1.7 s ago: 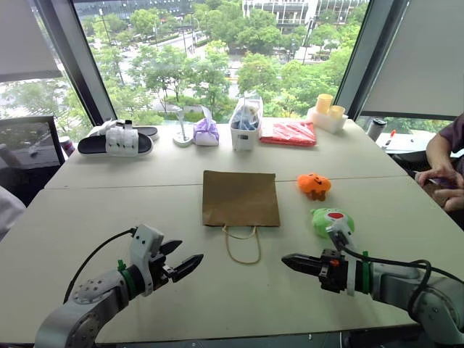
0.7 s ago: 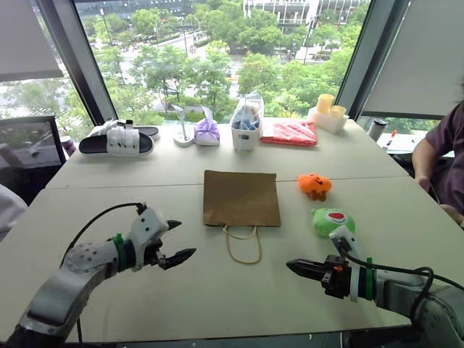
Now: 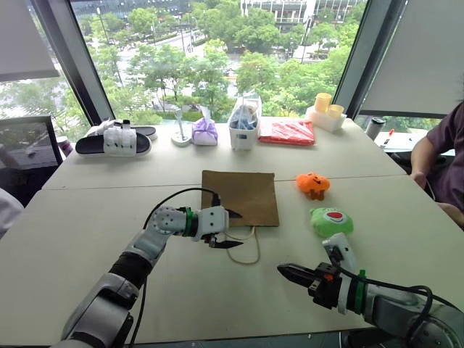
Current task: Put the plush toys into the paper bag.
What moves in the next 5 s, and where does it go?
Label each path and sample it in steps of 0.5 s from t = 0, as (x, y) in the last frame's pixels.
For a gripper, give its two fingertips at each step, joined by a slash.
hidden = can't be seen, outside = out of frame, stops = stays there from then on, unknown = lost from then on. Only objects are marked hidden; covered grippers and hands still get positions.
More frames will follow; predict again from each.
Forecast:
brown paper bag: (241, 200) (243, 198) (244, 197) (242, 195) (242, 195) (243, 196) (245, 196) stops
green plush toy: (332, 223) (328, 222) (326, 221) (326, 221) (326, 221) (326, 221) (324, 220) (310, 214) (297, 208) (265, 199) (251, 200)
left gripper: (242, 217)/(244, 243) (257, 188)/(258, 199) (268, 164)/(268, 167) (273, 150)/(274, 152) (272, 144)/(273, 146) (265, 153)/(266, 155) (265, 155)/(266, 157) (269, 148)/(269, 150) (272, 142)/(273, 144) (279, 135)/(280, 138) (272, 133)/(273, 135)
right gripper: (277, 268)/(283, 265) (257, 238)/(261, 235) (243, 218)/(247, 214) (239, 213)/(246, 208) (235, 214)/(247, 207) (249, 217)/(269, 209) (291, 210)/(318, 205) (286, 210)/(304, 205) (280, 210)/(291, 205) (254, 205)/(262, 199) (250, 204)/(265, 192)

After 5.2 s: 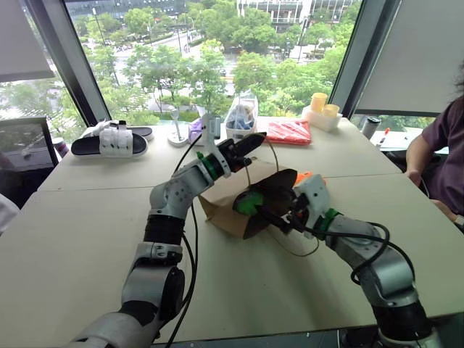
brown paper bag: (247, 198) (246, 200) (245, 194) (245, 194) (245, 193) (246, 191) (246, 191) (246, 188) (248, 189) (249, 191) (252, 196)
green plush toy: (249, 203) (247, 205) (245, 199) (245, 199) (246, 199) (248, 199) (245, 199) (240, 196) (244, 197) (244, 196) hidden
orange pumpkin plush toy: (307, 184) (307, 184) (307, 184) (309, 178) (296, 181) (266, 182) (258, 183) (254, 181) (255, 182) (257, 183) (256, 190)
left gripper: (265, 133)/(267, 135) (266, 133)/(268, 135) (251, 129)/(252, 131) (253, 123)/(255, 125) (255, 117)/(256, 119) (259, 116)/(261, 118) (254, 113)/(256, 115) (246, 109)/(248, 112) (251, 110)/(252, 112) (259, 117)/(260, 119) (243, 130)/(244, 132)
right gripper: (255, 206)/(276, 189) (315, 170)/(341, 167) (294, 175)/(310, 170) (302, 174)/(313, 169) (295, 182)/(302, 176) (265, 181)/(271, 177) (284, 182)/(299, 178) (318, 195)/(341, 194) (304, 215)/(310, 216) (310, 205)/(312, 206) (300, 175)/(303, 175)

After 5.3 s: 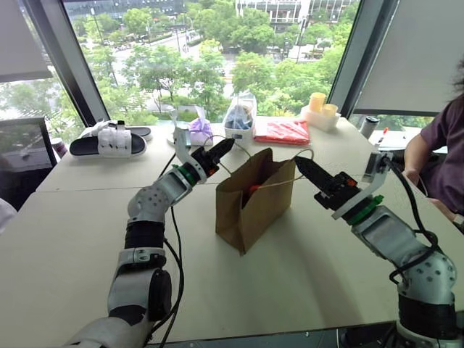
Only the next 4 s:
brown paper bag: (254, 199) (253, 199) (256, 199) (255, 200) (257, 201) (259, 201) (263, 203) (272, 200) (269, 197)
left gripper: (233, 138)/(235, 140) (214, 141)/(221, 142) (203, 186)/(216, 196) (224, 196)/(239, 218) (235, 200)/(249, 223) (242, 205)/(256, 227) (247, 213)/(252, 220) (251, 197)/(252, 199) (242, 190)/(243, 192)
right gripper: (294, 157)/(297, 157) (286, 174)/(292, 175) (268, 207)/(276, 206) (255, 212)/(262, 210) (248, 212)/(256, 209) (243, 213)/(251, 210) (239, 211)/(246, 209) (254, 203)/(261, 201) (265, 208)/(273, 208)

